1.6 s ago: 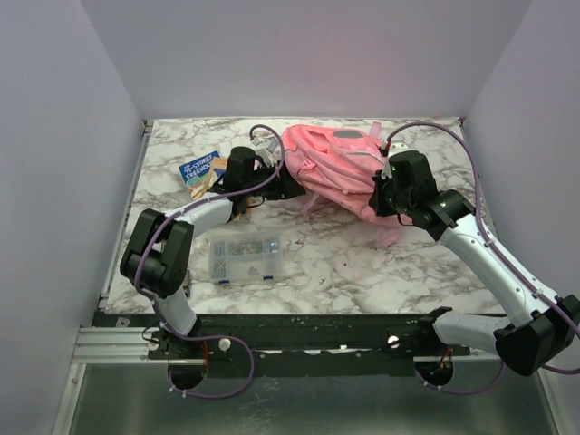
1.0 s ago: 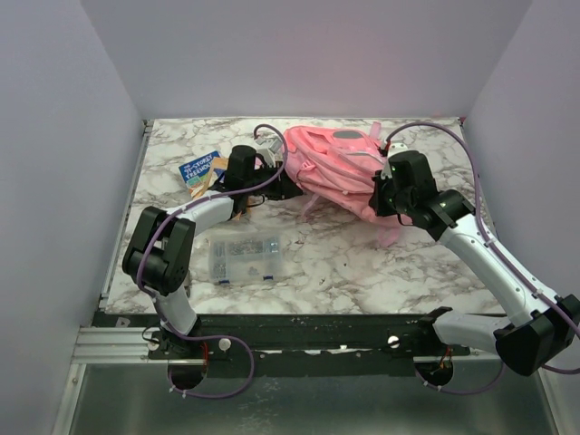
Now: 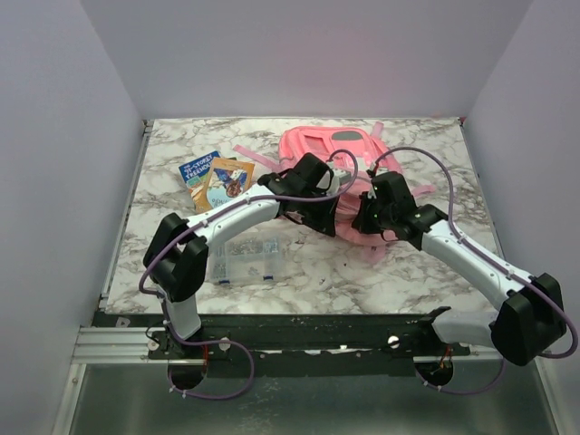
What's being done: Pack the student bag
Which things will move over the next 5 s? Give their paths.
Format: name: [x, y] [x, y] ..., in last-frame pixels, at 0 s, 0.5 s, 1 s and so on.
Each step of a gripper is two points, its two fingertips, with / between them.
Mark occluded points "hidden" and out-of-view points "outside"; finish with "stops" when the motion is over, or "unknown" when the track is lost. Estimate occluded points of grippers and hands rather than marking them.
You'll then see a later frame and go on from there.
robot's left gripper: [335, 236]/[335, 236] [321, 257]/[331, 258] [289, 249]/[308, 248] [264, 235]/[285, 235] [260, 242]/[282, 243] [259, 242]/[280, 239] [290, 234]/[307, 221] [313, 228]/[327, 217] [314, 233]/[323, 225] [320, 225]/[320, 224] [320, 225]/[322, 223]
robot's right gripper: [356, 223]/[356, 223] [345, 228]/[360, 230] [308, 247]/[327, 252] [310, 248]/[323, 256] [311, 236]/[318, 242] [324, 243]/[324, 243] [321, 243]/[321, 243] [326, 244]/[326, 244] stops

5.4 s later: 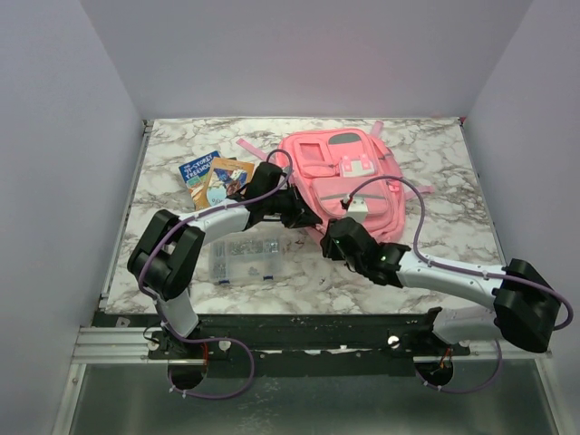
robot's left gripper: [321, 222]/[322, 221] [325, 218]/[326, 217] [328, 213]/[328, 212] [329, 210]/[329, 210] [327, 207]/[327, 207] [314, 194]/[314, 194] [295, 218]/[308, 207] [315, 232]/[322, 221] [303, 245]/[315, 228] [313, 234]/[314, 233] [301, 205]/[301, 205]
robot's right gripper: [322, 240]/[331, 240] [322, 238]/[335, 240] [328, 226]/[338, 229] [331, 226]/[333, 227] [338, 227]/[338, 227] [344, 241]/[344, 241] [330, 251]/[330, 251] [329, 251]/[329, 251] [331, 251]/[331, 251] [332, 251]/[332, 251] [336, 244]/[336, 244]

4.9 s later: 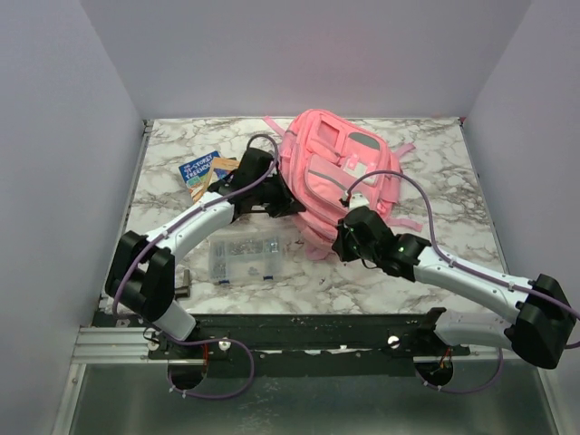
pink backpack: [338, 179] [320, 175] [324, 183] [324, 190] [324, 192] [324, 192] [323, 194] [321, 195] [333, 194] [353, 190] [359, 189]
robot's left gripper: [303, 208]/[303, 208] [291, 198]/[291, 198] [289, 204]/[297, 198] [298, 230]/[310, 216] [319, 232]/[326, 221] [324, 238]/[330, 228] [328, 219]/[328, 219] [322, 193]/[322, 193] [352, 194]/[352, 194] [358, 216]/[370, 209] [262, 173]/[286, 175]
robot's right gripper: [336, 245]/[336, 245] [345, 233]/[345, 233] [349, 233]/[349, 233] [340, 243]/[340, 243] [339, 244]/[339, 244] [339, 245]/[339, 245] [340, 242]/[340, 242] [358, 229]/[358, 229] [394, 219]/[410, 225] [375, 195]/[400, 200] [293, 195]/[313, 197]

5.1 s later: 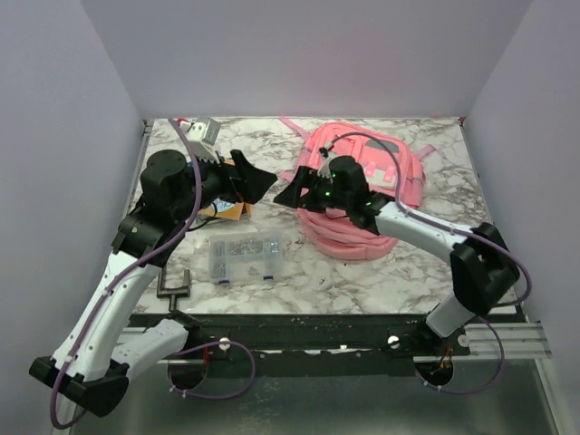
orange Othello book: [225, 188] [225, 188] [227, 187] [256, 182] [287, 186] [292, 198] [303, 210] [337, 214] [388, 204] [428, 197] [432, 201]
robot's left gripper: [250, 171]/[277, 176] [231, 189]/[260, 198] [229, 189]/[258, 198] [228, 187]/[258, 195] [251, 198]/[269, 195] [274, 215]/[273, 221] [280, 223]/[280, 223] [298, 219]/[298, 221] [315, 218]/[332, 239] [339, 219]/[346, 241] [344, 224]/[348, 236]
robot's right gripper: [275, 200]/[292, 204] [237, 213]/[246, 220] [230, 210]/[231, 210] [270, 204]/[270, 204] [308, 216]/[308, 216] [318, 231]/[318, 231] [322, 227]/[324, 216] [325, 230]/[325, 230] [405, 215]/[405, 215] [423, 213]/[423, 213] [426, 214]/[426, 214]

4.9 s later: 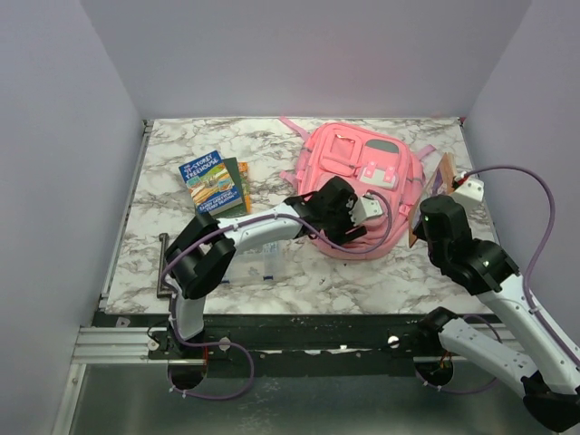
pink backpack: [359, 189] [357, 182] [322, 199] [337, 205] [346, 216] [347, 220] [345, 219] [343, 213] [340, 205] [336, 191] [336, 190]
orange Othello book: [432, 199] [430, 206] [382, 225] [367, 226] [361, 218] [361, 205] hidden hidden hidden hidden hidden
robot's left gripper: [342, 221]/[349, 241] [344, 216]/[344, 216] [340, 151]/[340, 151] [365, 175]/[365, 175] [375, 177]/[375, 177] [376, 178]/[376, 178] [378, 179]/[378, 179] [382, 180]/[382, 180] [365, 173]/[365, 173] [365, 184]/[365, 184] [265, 165]/[293, 173]
robot's right gripper: [426, 215]/[426, 215] [422, 220]/[422, 220] [372, 240]/[372, 240] [349, 245]/[349, 245] [351, 224]/[351, 225] [348, 209]/[348, 209] [341, 195]/[344, 209] [348, 206]/[350, 212] [348, 201]/[355, 214] [385, 190]/[403, 204] [326, 183]/[346, 186]

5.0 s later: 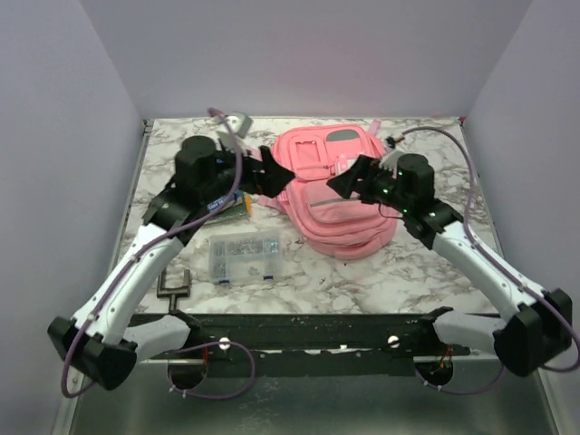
blue Treehouse book: [211, 184] [211, 184] [211, 184] [212, 184] [215, 182] [215, 175] [240, 160] [264, 165] [272, 168] [287, 175] [302, 188]
robot's left gripper: [268, 165]/[295, 174] [175, 194]/[192, 170] [180, 189]/[191, 171] [186, 184]/[194, 165] [192, 180]/[197, 165] [193, 168]/[195, 164] [210, 142]/[211, 138] [242, 145]/[242, 142] [250, 147]/[250, 145] [265, 154]/[264, 151] [286, 161]/[287, 160]
robot's right gripper: [327, 182]/[348, 186] [241, 192]/[259, 192] [230, 195]/[245, 197] [226, 193]/[241, 195] [228, 196]/[243, 198] [239, 197]/[256, 199] [271, 177]/[291, 177] [305, 207]/[308, 213] [298, 201]/[293, 203] [296, 185]/[300, 189] [309, 193]/[312, 196]

